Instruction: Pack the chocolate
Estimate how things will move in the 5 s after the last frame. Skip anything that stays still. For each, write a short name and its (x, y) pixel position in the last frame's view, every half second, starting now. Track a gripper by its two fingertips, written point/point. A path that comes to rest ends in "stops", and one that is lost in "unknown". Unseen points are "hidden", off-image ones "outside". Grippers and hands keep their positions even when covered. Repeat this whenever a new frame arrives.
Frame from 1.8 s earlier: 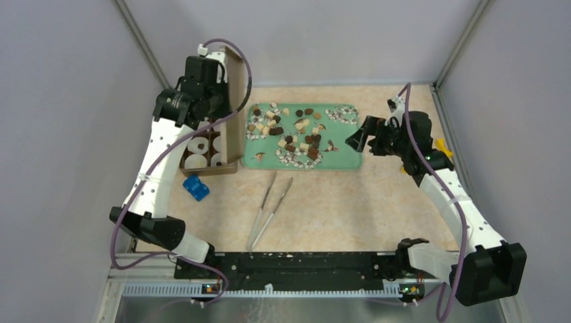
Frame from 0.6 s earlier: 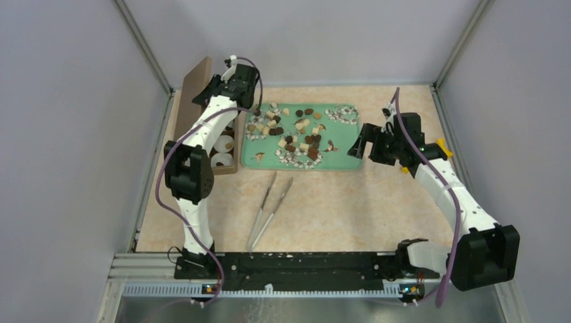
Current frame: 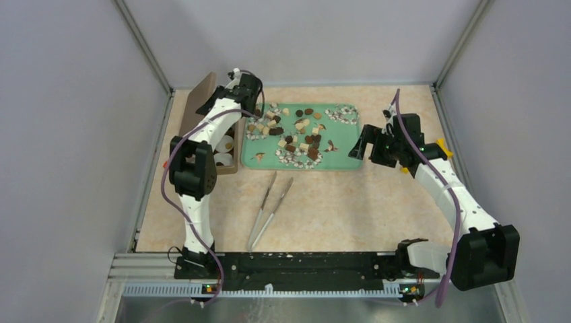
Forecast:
brown box lid: (195, 118) (197, 122) (201, 127) (206, 131) (208, 135) stops
robot's left gripper: (197, 112)/(199, 114) (198, 119)/(200, 120) (206, 119)/(209, 121) (218, 122)/(220, 124) (226, 125)/(232, 130) (234, 126)/(243, 132) (235, 106)/(254, 109) (182, 130)/(201, 117) (182, 132)/(199, 119) (177, 140)/(195, 127) (186, 143)/(202, 130)
robot's right gripper: (350, 154)/(371, 160) (349, 156)/(370, 161) (349, 159)/(370, 165) (348, 161)/(369, 166) (349, 164)/(369, 170) (348, 164)/(368, 170) (348, 164)/(368, 170) (344, 160)/(363, 166) (342, 163)/(360, 168) stops

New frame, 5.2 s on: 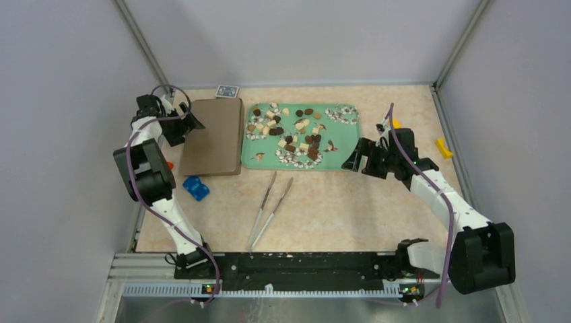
robot's left gripper: (189, 139)/(204, 127) (190, 133)/(204, 122) (192, 135)/(206, 123) (194, 135)/(207, 123) (194, 135)/(207, 123) (194, 136)/(207, 124) (193, 134)/(207, 122) (191, 96)/(212, 89) (220, 109)/(242, 107) (208, 92)/(230, 87) (200, 108)/(219, 101)
robot's right gripper: (342, 166)/(361, 171) (324, 171)/(343, 173) (242, 190)/(260, 179) (217, 198)/(234, 188) (206, 193)/(223, 184) (208, 184)/(225, 177) (236, 185)/(254, 178) (271, 158)/(292, 152) (294, 168)/(316, 163) stops

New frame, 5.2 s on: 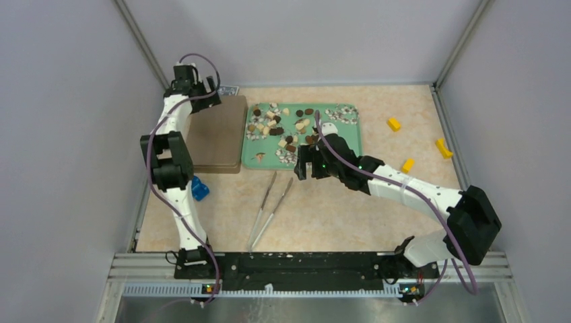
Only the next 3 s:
robot's left gripper: (200, 110)/(220, 102) (212, 128)/(235, 125) (210, 134)/(234, 131) (212, 101)/(234, 96) (215, 100)/(236, 94) (189, 100)/(216, 96) (208, 157)/(232, 155)
robot's right gripper: (296, 169)/(318, 165) (297, 173)/(319, 168) (302, 177)/(324, 173) (306, 176)/(328, 174) (313, 177)/(337, 175) (360, 149)/(389, 159) (381, 158)/(410, 173)

